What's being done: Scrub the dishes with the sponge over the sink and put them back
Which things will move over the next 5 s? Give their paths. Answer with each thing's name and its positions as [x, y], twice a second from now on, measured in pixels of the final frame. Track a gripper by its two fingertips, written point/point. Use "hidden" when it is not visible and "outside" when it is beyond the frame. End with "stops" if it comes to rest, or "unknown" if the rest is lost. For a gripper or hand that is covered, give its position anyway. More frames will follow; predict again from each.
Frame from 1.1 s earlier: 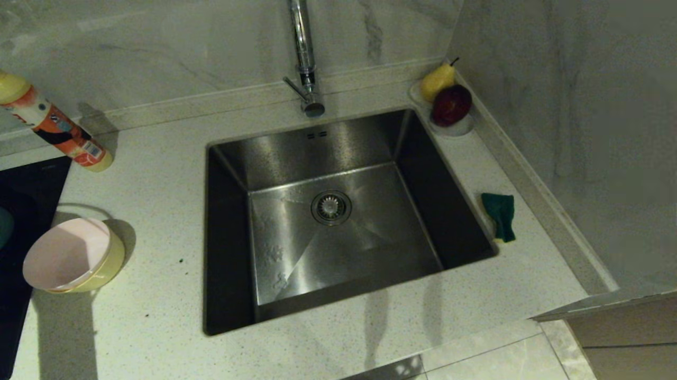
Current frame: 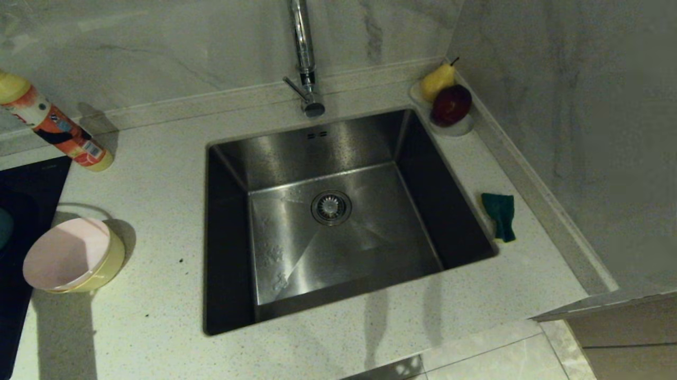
teal bowl: [2, 228] [2, 227] [1, 221] [7, 220] [31, 223] [44, 233] [46, 243] [50, 243] [53, 243] [56, 241] [63, 247]
robot's left gripper: outside outside outside outside outside [15, 267]/[17, 266] [18, 275]/[19, 274] [26, 280]/[27, 279] [27, 271]/[28, 270] [29, 269]/[31, 268] [21, 275]/[35, 264]

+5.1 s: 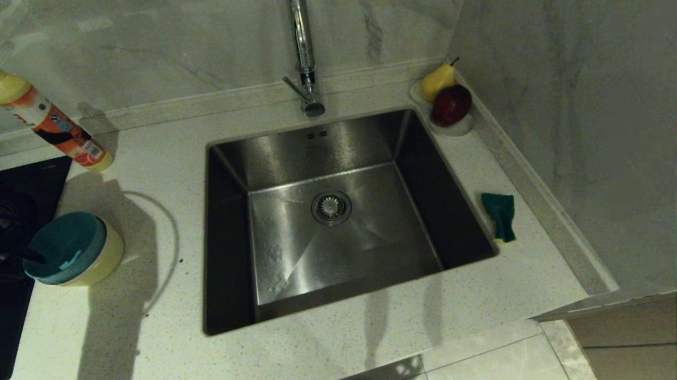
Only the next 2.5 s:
robot's left gripper: [18, 278]/[37, 262] outside/[31, 208] outside outside outside outside

